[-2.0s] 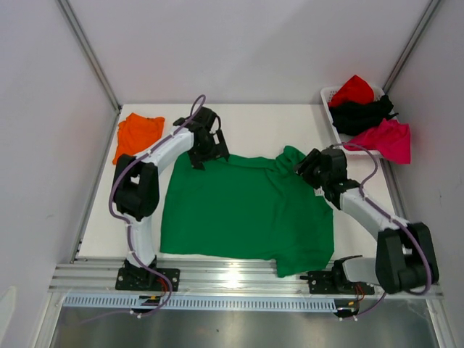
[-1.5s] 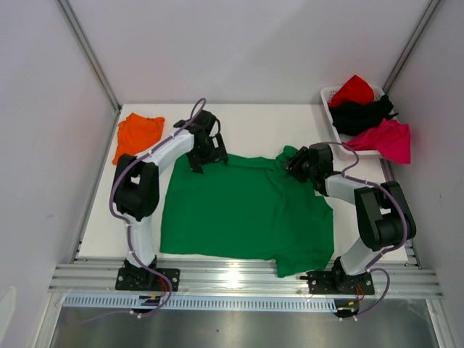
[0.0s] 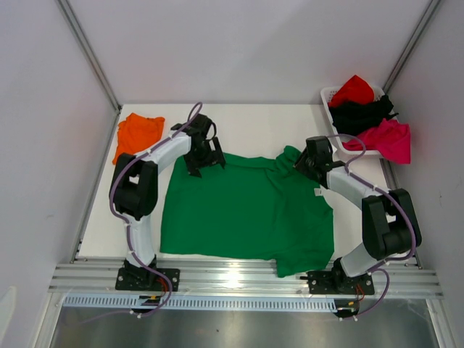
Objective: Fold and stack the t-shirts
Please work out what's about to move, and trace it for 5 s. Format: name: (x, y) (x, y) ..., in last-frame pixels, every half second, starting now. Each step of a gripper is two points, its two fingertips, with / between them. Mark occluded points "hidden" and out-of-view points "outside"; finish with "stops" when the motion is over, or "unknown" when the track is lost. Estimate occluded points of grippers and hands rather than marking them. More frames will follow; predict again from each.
robot's left gripper: (202, 176)/(222, 168) (202, 176)/(222, 168) (204, 176)/(224, 168) (204, 177)/(224, 169) (204, 180)/(224, 172) (205, 180)/(224, 172) (202, 176)/(222, 169) (199, 175)/(220, 169) (196, 171)/(217, 165) (190, 151)/(210, 141) (198, 153)/(208, 134)
robot's right gripper: (295, 164)/(302, 169) (295, 171)/(301, 175) (294, 170)/(297, 172) (288, 170)/(288, 170) (286, 168)/(286, 168) (284, 166)/(284, 166) (284, 152)/(284, 152) (294, 137)/(294, 137) (303, 124)/(303, 124) stops

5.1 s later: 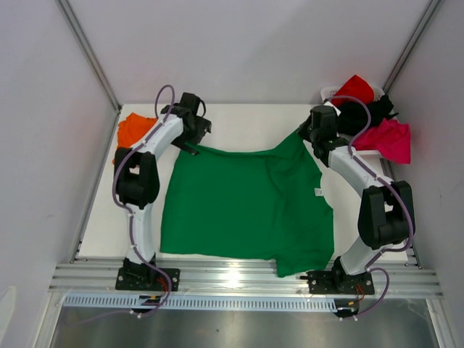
robot's left gripper: (199, 153)/(209, 134) (190, 154)/(197, 135) (186, 156)/(193, 138) (189, 158)/(196, 141) (189, 160)/(195, 147) (189, 169)/(196, 156) (185, 178)/(194, 165) (189, 170)/(199, 157) (197, 171)/(208, 159) (197, 186)/(207, 175) (196, 194)/(205, 182)

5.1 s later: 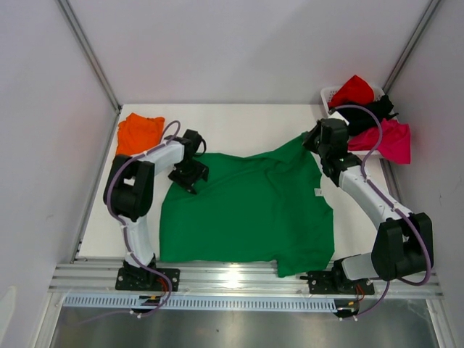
robot's left gripper: (196, 194)/(205, 182) (198, 155)/(208, 141) (194, 166)/(201, 153) (193, 162)/(198, 148) (192, 158)/(196, 144) (192, 152)/(193, 149) (192, 152)/(192, 152) (192, 156)/(194, 150) (189, 154)/(190, 152) (191, 153)/(193, 143) (192, 148)/(193, 139)
robot's right gripper: (306, 135)/(306, 135) (308, 137)/(308, 137) (312, 136)/(312, 136) (312, 137)/(312, 137) (312, 139)/(312, 139) (312, 139)/(312, 139) (312, 140)/(312, 140) (313, 137)/(313, 137) (318, 134)/(318, 134) stops

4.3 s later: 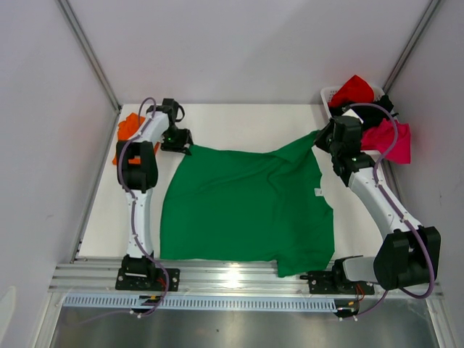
robot's left gripper: (190, 155)/(192, 146) (192, 148)/(193, 138) (192, 152)/(194, 145) (193, 153)/(193, 153) (191, 160)/(191, 160) (188, 160)/(188, 160) (183, 150)/(183, 150) (196, 146)/(197, 145) (197, 147)/(198, 145) (197, 151)/(198, 150) (192, 156)/(193, 155)
robot's right gripper: (318, 134)/(318, 134) (318, 134)/(318, 134) (318, 132)/(318, 132) (321, 131)/(321, 131) (322, 130)/(322, 130) (322, 133)/(322, 133) (319, 133)/(319, 133) (308, 135)/(308, 135) (283, 155)/(283, 155) (274, 157)/(274, 157) (268, 156)/(268, 156)

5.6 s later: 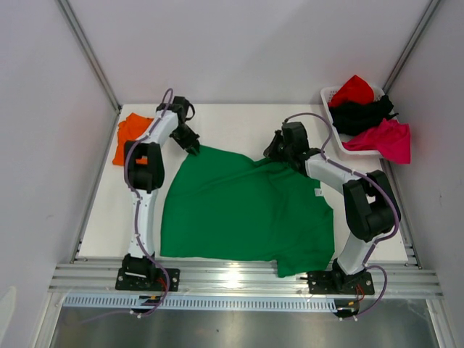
robot's left gripper: (197, 155)/(199, 154) (201, 148)/(204, 147) (199, 160)/(202, 159) (206, 173)/(209, 173) (209, 177)/(211, 177) (206, 178)/(209, 178) (202, 183)/(205, 182) (190, 186)/(192, 185) (176, 187)/(178, 185) (180, 147)/(182, 146) (180, 152)/(186, 146)
robot's right gripper: (265, 152)/(265, 152) (264, 153)/(264, 153) (263, 152)/(263, 152) (262, 153)/(262, 153) (262, 153)/(262, 153) (262, 153)/(262, 153) (271, 154)/(271, 154) (272, 154)/(272, 154) (272, 154)/(272, 154) (273, 154)/(273, 154) (278, 154)/(278, 154)

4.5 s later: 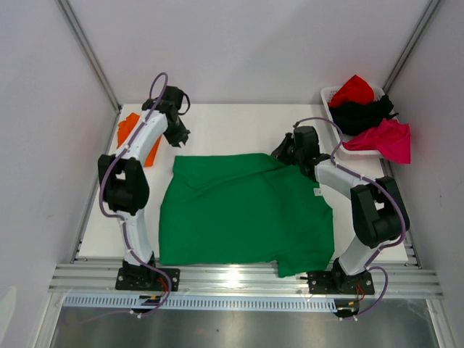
robot's left gripper: (180, 146)/(183, 145) (180, 153)/(186, 146) (178, 161)/(182, 154) (178, 153)/(182, 145) (178, 156)/(181, 149) (178, 160)/(182, 155) (180, 161)/(183, 156) (177, 162)/(181, 155) (174, 165)/(178, 157) (176, 161)/(176, 161) (177, 150)/(177, 150)
robot's right gripper: (273, 153)/(273, 153) (278, 153)/(278, 153) (283, 153)/(283, 153) (284, 154)/(284, 154) (285, 154)/(285, 154) (287, 152)/(287, 152) stops

